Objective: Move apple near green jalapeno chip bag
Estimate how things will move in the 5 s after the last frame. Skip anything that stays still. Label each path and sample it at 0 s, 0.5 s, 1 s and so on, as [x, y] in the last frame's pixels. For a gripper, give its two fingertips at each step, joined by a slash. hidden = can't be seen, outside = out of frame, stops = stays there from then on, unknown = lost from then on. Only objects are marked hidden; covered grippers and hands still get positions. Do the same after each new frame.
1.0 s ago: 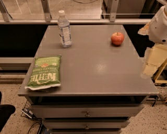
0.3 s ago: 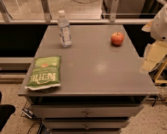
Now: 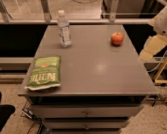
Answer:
red apple: [117, 38] [117, 38] [117, 38] [117, 38] [117, 38] [117, 38] [115, 38] [115, 38] stops
robot gripper: [139, 62]/[149, 23] [127, 52]/[143, 23] [118, 46]/[137, 24] [111, 43]/[132, 26] [108, 42]/[128, 28] [106, 42]/[123, 30] [106, 41]/[116, 32] [106, 40]/[115, 33] [106, 40]/[114, 33] [106, 40]/[114, 32] [106, 41]/[115, 31]

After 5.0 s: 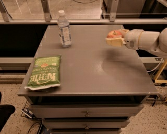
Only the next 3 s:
red apple: [114, 37] [109, 49] [100, 62] [90, 70] [82, 74] [78, 76] [77, 76]
robot gripper: [106, 41]/[115, 31] [100, 52]/[110, 42] [91, 65]/[99, 54] [81, 75]/[89, 62] [73, 81]/[80, 66] [69, 84]/[74, 68] [69, 84]/[74, 68]

